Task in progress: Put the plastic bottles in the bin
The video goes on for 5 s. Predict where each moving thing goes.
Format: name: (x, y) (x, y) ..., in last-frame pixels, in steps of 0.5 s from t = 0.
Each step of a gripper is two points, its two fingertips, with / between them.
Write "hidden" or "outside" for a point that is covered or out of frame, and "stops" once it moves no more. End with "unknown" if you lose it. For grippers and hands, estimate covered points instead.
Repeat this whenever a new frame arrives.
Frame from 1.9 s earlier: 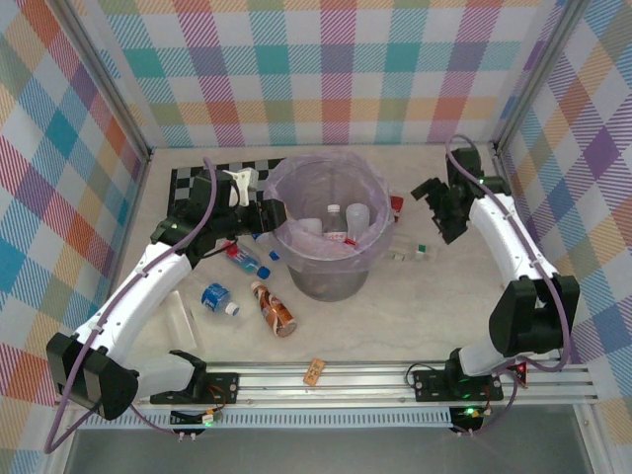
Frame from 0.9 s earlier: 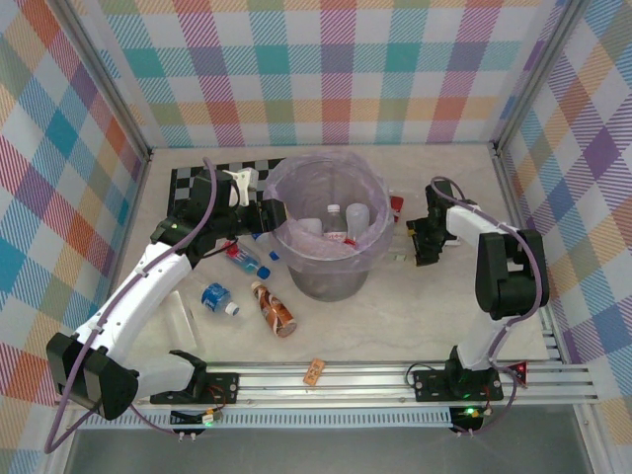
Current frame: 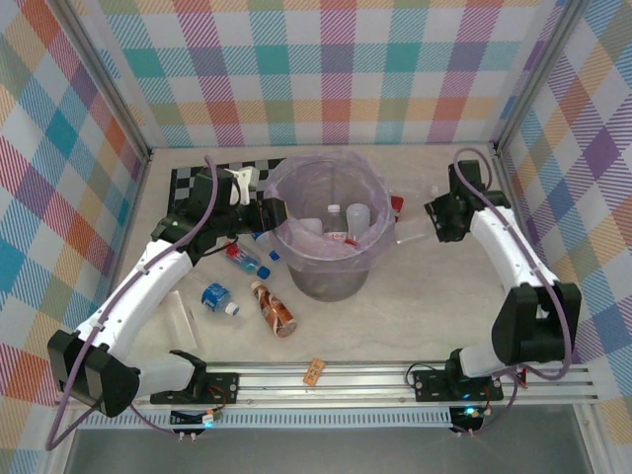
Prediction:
clear square bottle with green label: (425, 225) (437, 185) (344, 168) (330, 191) (318, 220) (315, 228) stops
robot's right gripper: (431, 214)/(438, 230) (443, 163)/(459, 174) (336, 145)/(355, 145) (313, 183)/(330, 181) (306, 191)/(334, 188) (308, 179)/(339, 177) (377, 139)/(408, 151) (421, 154)/(442, 181) (418, 169)/(432, 197) (411, 176)/(421, 203) (410, 180)/(414, 195)

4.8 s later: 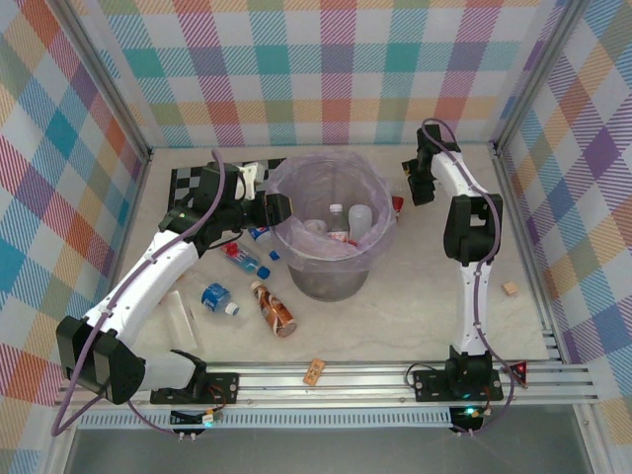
clear bottle with white cap: (411, 189) (415, 183) (440, 159) (406, 152) (361, 166) (348, 191) (340, 208) (340, 208) (328, 217) stops
robot's right gripper: (410, 176)/(417, 199) (415, 178)/(419, 192) (443, 145)/(449, 158) (425, 134)/(435, 148) (334, 165)/(350, 168) (331, 201)/(346, 198) (333, 203)/(347, 198) (329, 205)/(344, 198) (326, 223)/(343, 213) (314, 214)/(342, 198) (348, 160)/(387, 153)

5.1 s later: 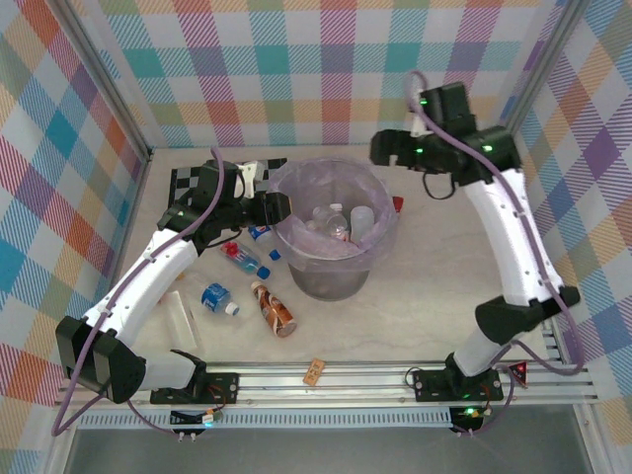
gold and red labelled bottle: (382, 204) (382, 204) (382, 204) (382, 204) (388, 198) (399, 188) (409, 178) (443, 151) (373, 146) (335, 194) (328, 204)
robot's right gripper: (376, 151)/(416, 154) (423, 162)/(447, 193) (405, 187)/(413, 221) (393, 190)/(399, 220) (386, 193)/(391, 221) (387, 194)/(391, 212) (424, 170)/(427, 189) (466, 139)/(473, 160) (394, 116)/(413, 129) (321, 180)/(343, 173) (317, 186)/(337, 175)

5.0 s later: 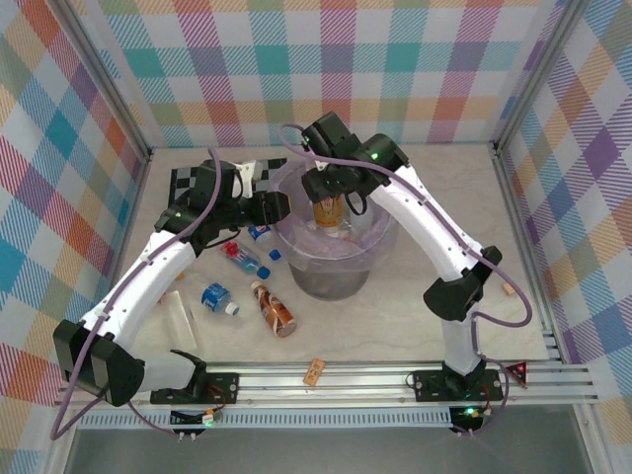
gold and red labelled bottle: (328, 204) (341, 209) (354, 217) (359, 223) stops
robot's right gripper: (316, 185)/(337, 175) (337, 181)/(358, 168) (325, 199)/(352, 179) (318, 197)/(348, 176) (367, 168)/(397, 168) (408, 173)/(434, 194) (398, 198)/(409, 226) (374, 208)/(383, 235) (365, 209)/(373, 233) (381, 208)/(384, 225) (427, 213)/(428, 229)

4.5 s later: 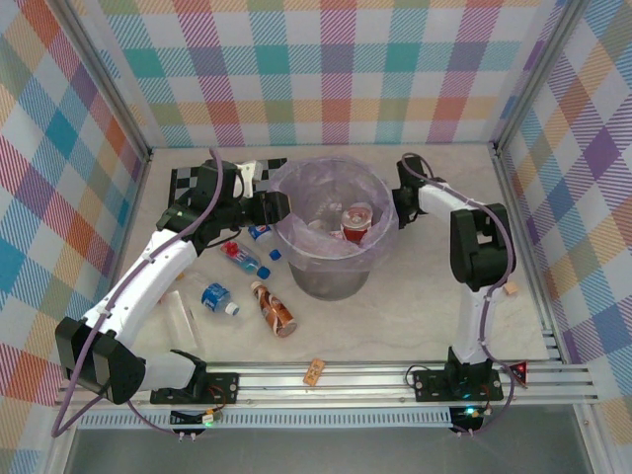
clear bottle with white cap: (328, 213) (328, 213) (328, 213) (328, 213) (329, 213) (330, 213) (333, 213) (342, 211) (368, 211) (400, 212) (393, 213)
gold and red labelled bottle: (357, 223) (357, 223) (357, 223) (357, 223) (357, 224) (354, 226) (353, 228) (360, 229) (385, 230) (416, 232) (409, 233)
green bottle with yellow cap: hidden hidden (437, 183) (405, 155) (349, 190) (314, 212) (312, 218) (318, 226) (341, 231) (373, 231) (367, 232)
bin with purple liner: (332, 225) (332, 225) (332, 225) (332, 225) (332, 225) (332, 225) (336, 225) (345, 224) (372, 224) (404, 224) (396, 225)
robot's left gripper: (268, 207)/(287, 204) (268, 207)/(287, 204) (268, 208)/(287, 205) (269, 206)/(288, 203) (269, 206)/(288, 202) (270, 207)/(289, 203) (271, 207)/(290, 203) (278, 209)/(297, 206) (322, 204)/(341, 203) (348, 197)/(376, 198) (326, 182)/(355, 185)
robot's right gripper: (380, 208)/(384, 225) (426, 213)/(427, 229) (454, 169)/(459, 186) (396, 133)/(409, 145) (312, 187)/(329, 189) (305, 201)/(327, 203) (302, 187)/(331, 188) (358, 163)/(388, 166) (421, 165)/(447, 182) (446, 182)/(472, 197) (439, 191)/(455, 201)

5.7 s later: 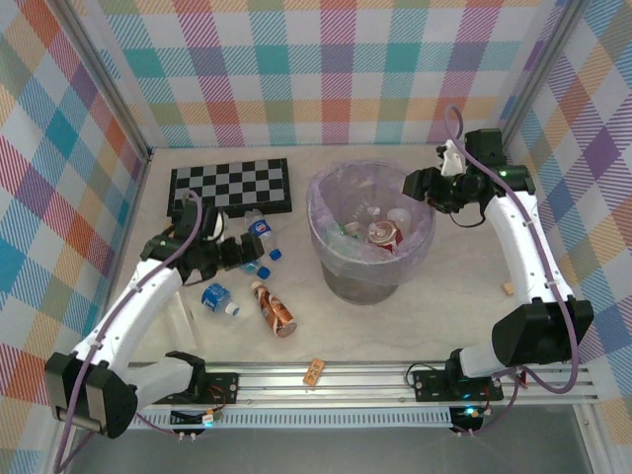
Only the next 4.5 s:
clear bottle with white cap: (367, 216) (368, 216) (362, 216) (354, 219) (349, 221) (344, 223) (343, 223) hidden hidden hidden
gold and red labelled bottle: (385, 235) (386, 235) (381, 235) (374, 238) (368, 241) (364, 243) stops
green bottle with yellow cap: (344, 237) (345, 237) (340, 238) (334, 241) (329, 243) (326, 245) stops
brown coffee bottle: (275, 310) (275, 310) (275, 310) (271, 286) (267, 250) (297, 203) (334, 197) (340, 216) (341, 231) (342, 231)
bin with purple liner: (369, 228) (370, 228) (365, 228) (357, 231) (351, 234) stops
robot's left gripper: (226, 264)/(258, 251) (252, 314)/(283, 298) (266, 322)/(292, 305) (270, 316)/(287, 306) (265, 270)/(283, 265) (260, 192)/(279, 192) (326, 209)/(342, 209) (327, 226)/(351, 227) (320, 214)/(354, 218) (232, 196)/(269, 191)
robot's right gripper: (402, 191)/(417, 199) (401, 193)/(417, 200) (395, 192)/(410, 199) (389, 193)/(404, 200) (383, 195)/(398, 202) (375, 196)/(391, 203) stops

